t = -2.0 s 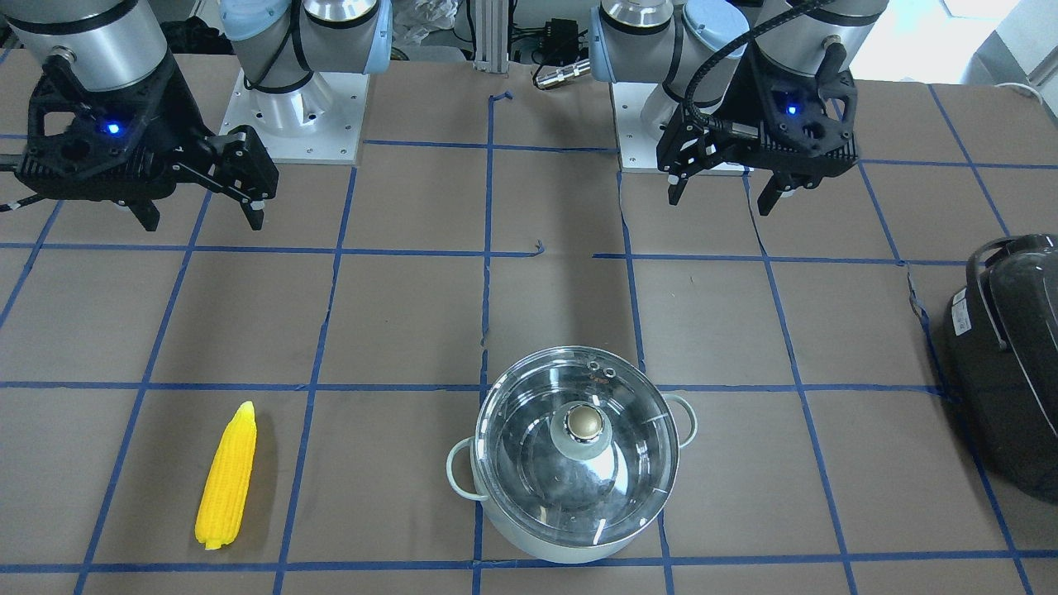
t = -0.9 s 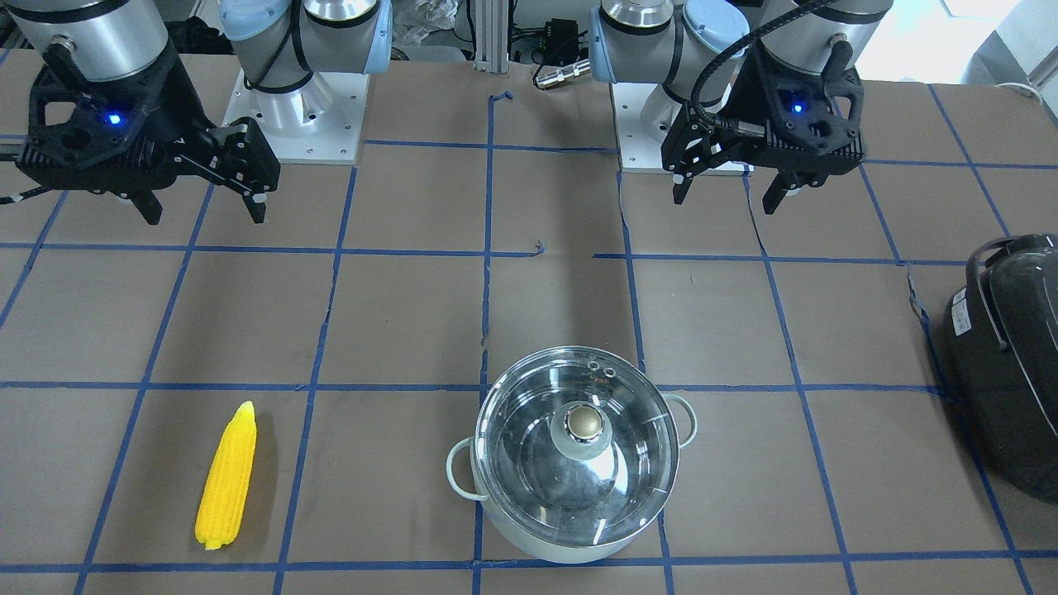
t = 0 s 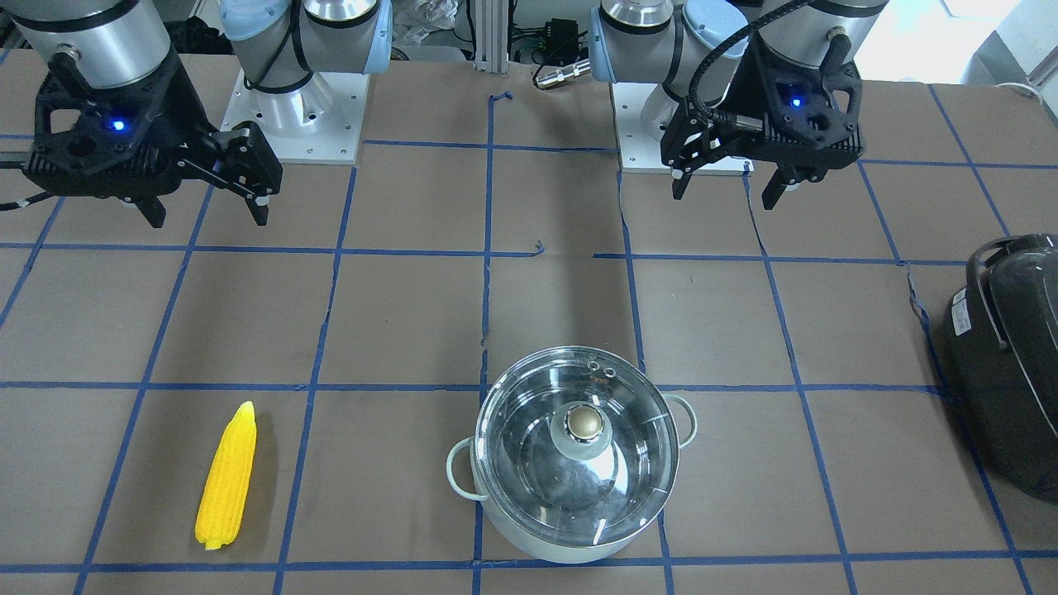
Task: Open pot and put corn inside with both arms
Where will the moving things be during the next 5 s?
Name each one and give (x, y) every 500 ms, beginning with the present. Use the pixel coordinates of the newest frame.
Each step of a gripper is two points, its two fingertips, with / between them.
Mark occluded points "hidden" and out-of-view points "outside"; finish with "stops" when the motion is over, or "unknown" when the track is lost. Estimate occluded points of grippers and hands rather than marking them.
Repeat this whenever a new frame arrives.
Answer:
glass pot lid: (577, 443) (577, 443) (577, 443) (577, 443) (577, 443) (577, 443) (577, 443) (577, 443) (577, 443) (606, 450) (635, 458)
robot's left gripper: (761, 204)/(679, 195) (759, 204)/(677, 195) (759, 203)/(677, 194) (759, 204)/(677, 195) (759, 210)/(677, 200) (744, 295)/(664, 287) (700, 396)/(619, 394) (635, 427)/(557, 428) (614, 428)/(544, 428) (598, 433)/(557, 432) (689, 442)/(646, 441)
robot's right gripper: (262, 224)/(168, 226) (263, 224)/(168, 227) (264, 224)/(170, 227) (264, 224)/(170, 227) (264, 224)/(170, 227) (264, 224)/(170, 227) (264, 224)/(170, 227) (264, 224)/(170, 227) (264, 224)/(170, 227) (264, 225)/(171, 228) (244, 261)/(149, 267)

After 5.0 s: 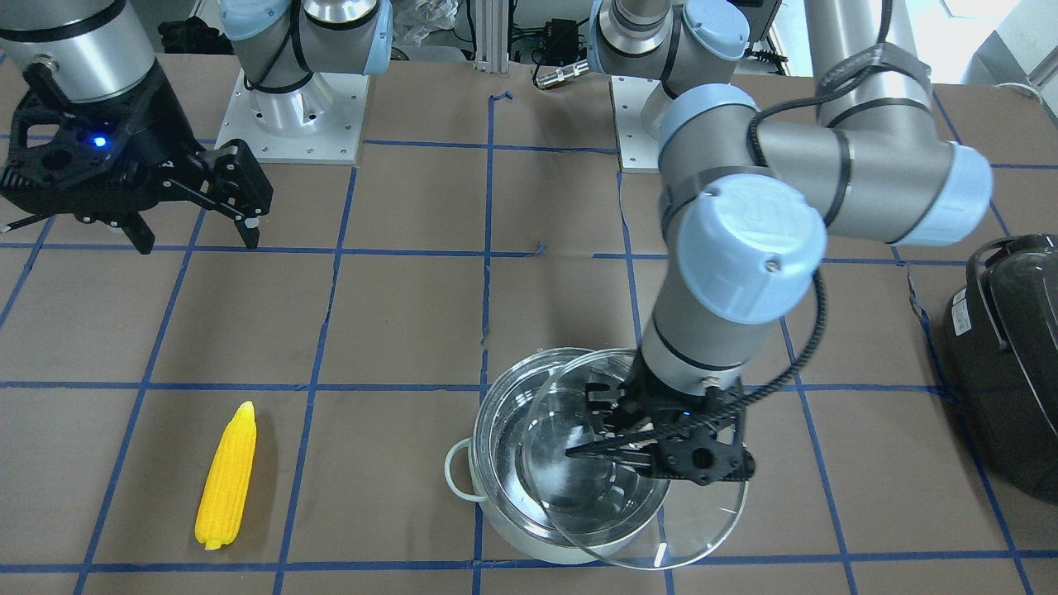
glass pot lid: (635, 458) (814, 448) (827, 431) (813, 413) (805, 406) stops
yellow corn cob: (227, 476) (227, 476) (227, 476) (227, 476) (227, 476) (227, 476) (252, 471) (341, 452) (433, 432) (530, 411) (575, 409)
robot's left gripper: (689, 442)/(646, 441) (855, 440)/(814, 434) (866, 416)/(831, 409) (836, 399)/(804, 392) (822, 402)/(791, 394) (848, 403)/(791, 390) (894, 360)/(825, 342) (918, 250)/(837, 234) (867, 199)/(785, 188) (803, 181)/(721, 178) (787, 178)/(704, 176)
robot's right gripper: (244, 261)/(149, 267) (228, 400)/(138, 405) (240, 499)/(160, 502) (258, 509)/(187, 510) (263, 501)/(196, 501) (255, 502)/(204, 503) (232, 506)/(205, 507) (314, 488)/(284, 490) (476, 440)/(446, 440) (587, 417)/(558, 415) (606, 434)/(580, 433)

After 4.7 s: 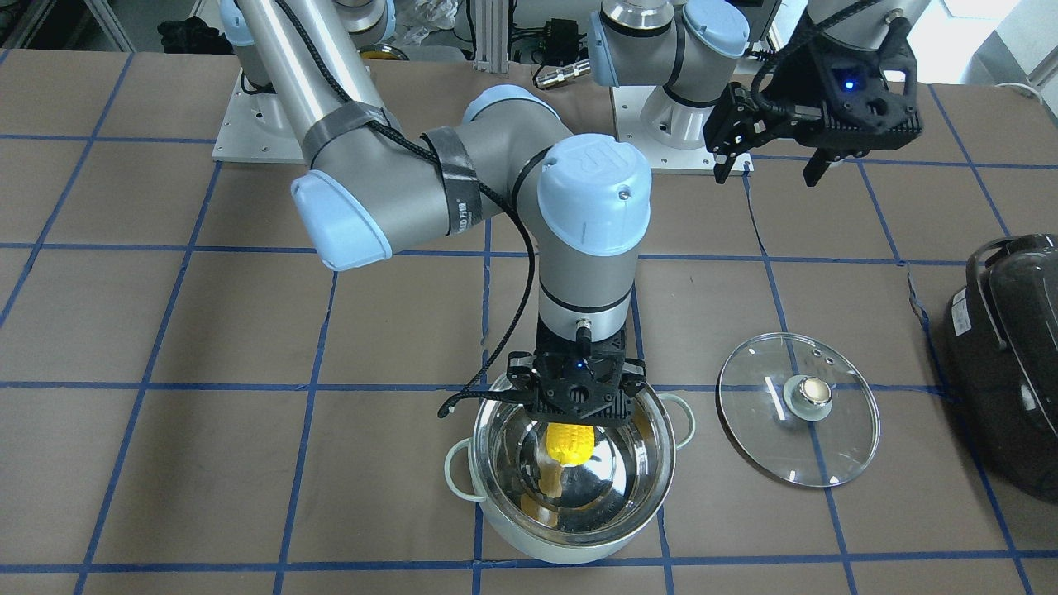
yellow corn cob: (572, 402) (578, 415) (584, 428) (588, 440) (587, 445) (585, 450) stops
robot's left gripper: (789, 178)/(706, 175) (787, 178)/(704, 176) (789, 181)/(706, 179) (788, 195)/(705, 192) (787, 197)/(704, 195) (786, 198)/(704, 195) (791, 198)/(709, 197) stops
robot's right gripper: (602, 422)/(574, 420) (604, 436)/(578, 436) (603, 446)/(578, 445) (610, 456)/(584, 455) (611, 463)/(585, 462) (604, 466)/(579, 466) (614, 465)/(565, 464) (616, 457)/(543, 454) (507, 412)/(424, 408) (352, 297)/(260, 300) (312, 241)/(221, 250)

